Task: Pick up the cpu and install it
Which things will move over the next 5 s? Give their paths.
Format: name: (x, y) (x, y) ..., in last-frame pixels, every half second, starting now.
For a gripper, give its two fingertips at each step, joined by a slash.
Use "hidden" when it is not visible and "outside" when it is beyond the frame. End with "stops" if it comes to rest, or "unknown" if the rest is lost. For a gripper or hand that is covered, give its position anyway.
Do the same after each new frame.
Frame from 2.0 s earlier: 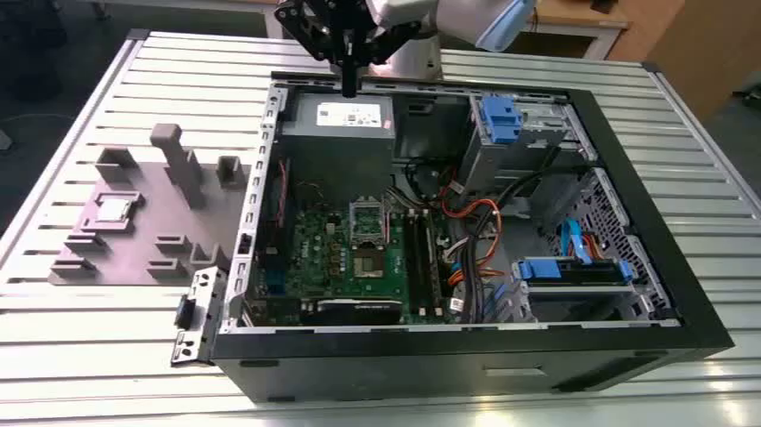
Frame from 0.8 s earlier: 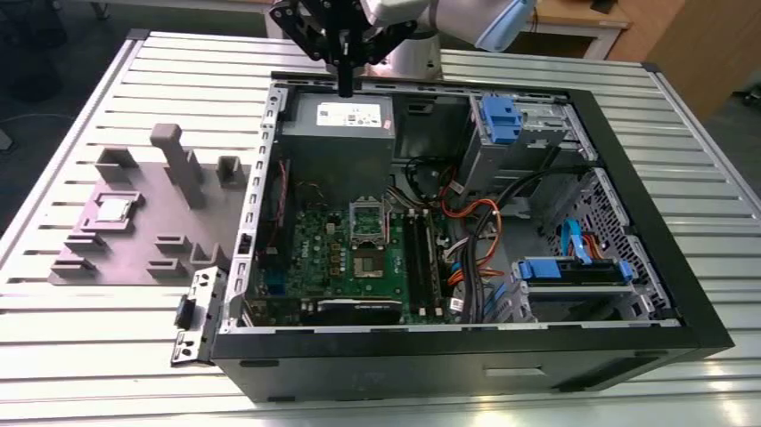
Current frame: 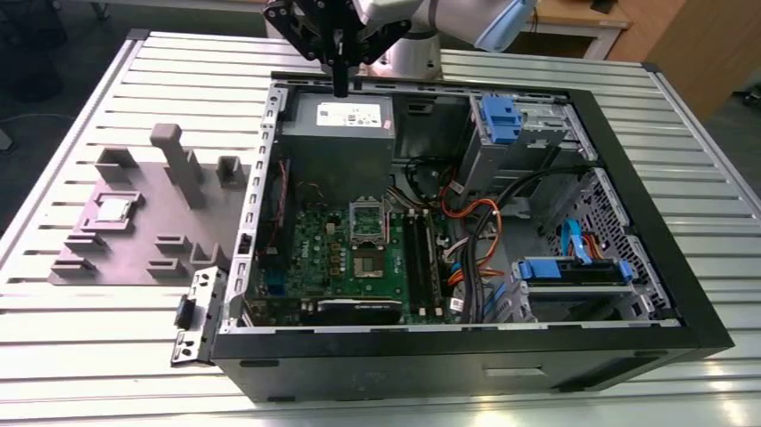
gripper: (344, 96)/(343, 96) (343, 96)/(342, 96) (341, 96)/(341, 96) (338, 96)/(337, 96) (333, 96)/(332, 96) (332, 96)/(331, 96) (331, 96)/(330, 96) stops

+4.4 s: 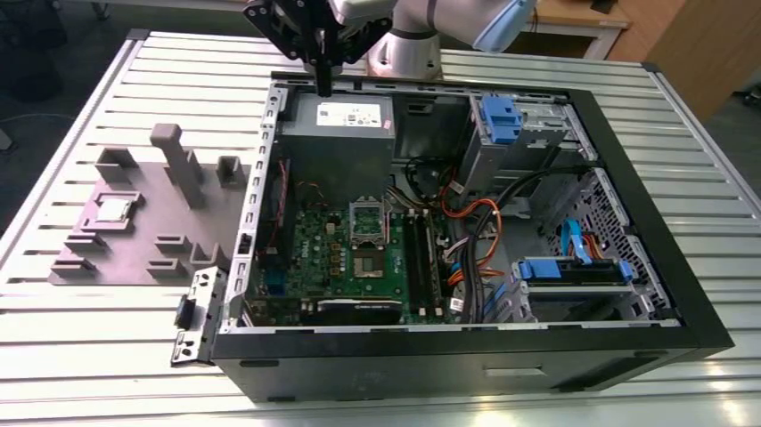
gripper: (328, 96)/(328, 96) (326, 96)/(326, 95) (324, 96)/(324, 95) (323, 95)/(322, 95) (321, 95)/(321, 95) (320, 95)/(319, 95) (318, 95)/(317, 95) stops

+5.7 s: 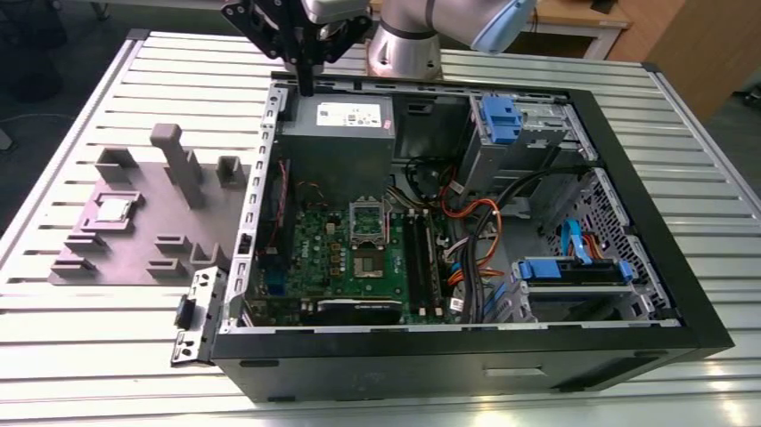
gripper: (311, 95)/(310, 95) (307, 95)/(306, 95) (300, 95)/(300, 95) (298, 95)/(297, 95) (296, 95)/(296, 95) (295, 95)/(294, 95) stops

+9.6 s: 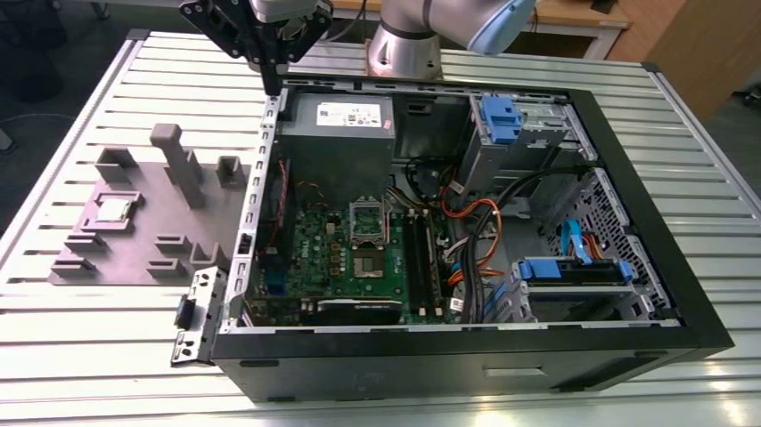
gripper: (278, 95)/(277, 95) (277, 95)/(277, 95) (271, 95)/(270, 95) (264, 95)/(264, 95) (259, 95)/(259, 95) (255, 95)/(255, 95) (253, 95)/(252, 95) (251, 95)/(250, 95) stops

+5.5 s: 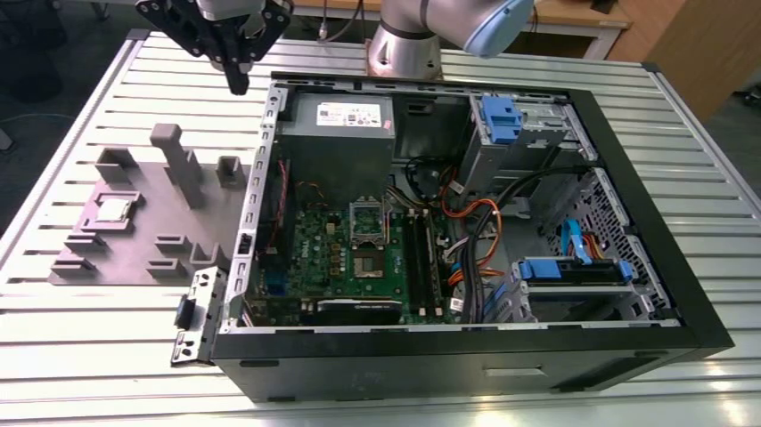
gripper: (244, 95)/(244, 95) (243, 95)/(242, 95) (242, 95)/(241, 95) (242, 95)/(241, 95) (241, 95)/(241, 95) (234, 95)/(234, 95) (226, 95)/(226, 95) (224, 95)/(224, 95) (224, 95)/(224, 95) (222, 95)/(221, 95) (215, 95)/(214, 95)

